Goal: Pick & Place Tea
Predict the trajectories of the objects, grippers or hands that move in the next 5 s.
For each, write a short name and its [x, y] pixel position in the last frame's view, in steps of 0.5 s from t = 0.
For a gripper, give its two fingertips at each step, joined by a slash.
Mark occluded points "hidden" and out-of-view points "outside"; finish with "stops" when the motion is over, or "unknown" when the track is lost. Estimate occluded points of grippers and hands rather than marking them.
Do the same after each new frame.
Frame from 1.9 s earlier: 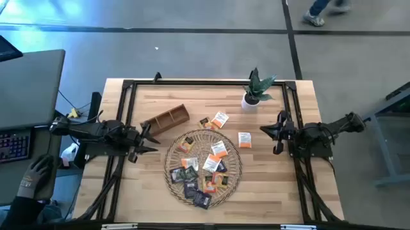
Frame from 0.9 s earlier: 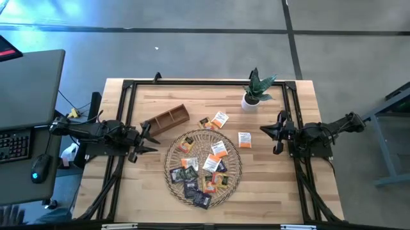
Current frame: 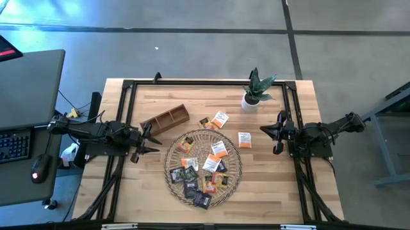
robot's left gripper: [162, 145]/[160, 151] [162, 145]/[160, 151] [162, 145]/[160, 151] [162, 145]/[160, 151] [162, 145]/[160, 151] [162, 144]/[160, 150] [161, 127]/[161, 133] [159, 122]/[159, 128] [155, 114]/[155, 119] stops
robot's right gripper: [259, 128]/[260, 128] [259, 128]/[260, 128] [259, 128]/[260, 128] [259, 128]/[260, 128] [260, 128]/[260, 127] [259, 131]/[259, 130] [259, 131]/[259, 130] [263, 124]/[263, 123] [249, 127]/[252, 120] [250, 133]/[252, 129] [248, 136]/[250, 132]

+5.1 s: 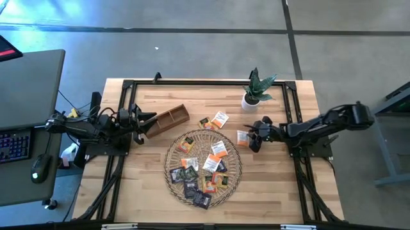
white and orange tea bag: [243, 138] [240, 141] [211, 119] [180, 110] stops
robot's right gripper: [247, 136]/[249, 133] [241, 133]/[241, 133] [214, 113]/[214, 113] [182, 105]/[182, 105] [177, 105]/[177, 105] [177, 107]/[177, 106] [181, 107]/[182, 102] [219, 107]/[220, 103] [219, 115]/[221, 112] [221, 115]/[222, 112] [221, 115]/[222, 115]

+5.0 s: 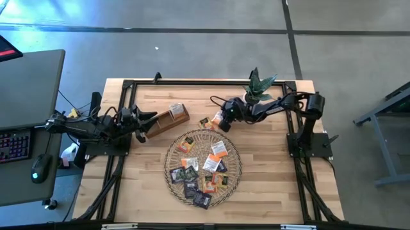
white and orange tea bag: [219, 119] [218, 119] [220, 118] [218, 118] [204, 118] [183, 114] [178, 112] stops
robot's right gripper: [221, 115]/[222, 115] [211, 111]/[211, 111] [219, 112]/[222, 107] [219, 116]/[221, 113] [204, 114]/[204, 113] [178, 112]/[178, 111] [175, 113]/[174, 111] [176, 108]/[175, 103] [197, 122]/[196, 117] [215, 149]/[213, 143] [217, 147]/[216, 140]

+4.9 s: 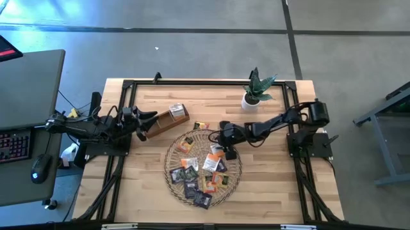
white and orange tea bag: [218, 149] [213, 142] [207, 134] [190, 122] [179, 115] [177, 113] stops
robot's right gripper: [216, 148]/[215, 140] [219, 147]/[218, 144] [210, 136]/[210, 136] [196, 110]/[196, 110] [177, 109]/[177, 109] [177, 107]/[177, 107] [176, 110]/[176, 110] [177, 112]/[176, 108] [183, 119]/[182, 116] [203, 164]/[201, 162] [197, 160]/[195, 153]

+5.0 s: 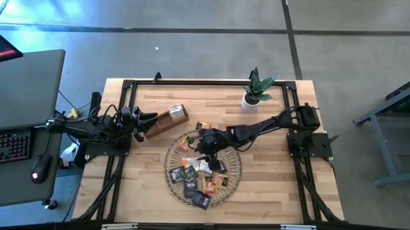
white and orange tea bag: [190, 164] [190, 164] [190, 164] [188, 165] [184, 137] [179, 118] [176, 112] [175, 110] stops
robot's right gripper: [197, 160]/[195, 153] [195, 161]/[195, 154] [197, 165]/[196, 158] [194, 163]/[194, 161] [190, 131]/[190, 130] [186, 107]/[186, 107] [185, 108]/[185, 108] [182, 108]/[182, 108] [183, 103]/[183, 102] stops

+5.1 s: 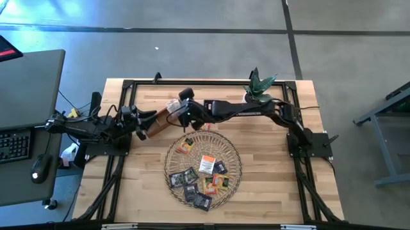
white and orange tea bag: [207, 164] [207, 164] [207, 164] hidden hidden hidden [186, 134] [174, 110] stops
robot's right gripper: [184, 107]/[183, 105] [207, 130]/[206, 127] [211, 165]/[207, 158] [204, 175]/[198, 169] [203, 167]/[199, 163] [202, 164]/[202, 164] [188, 153]/[188, 153] [172, 101]/[172, 101] [165, 99]/[165, 99] [173, 99]/[173, 99] [174, 97]/[174, 97]

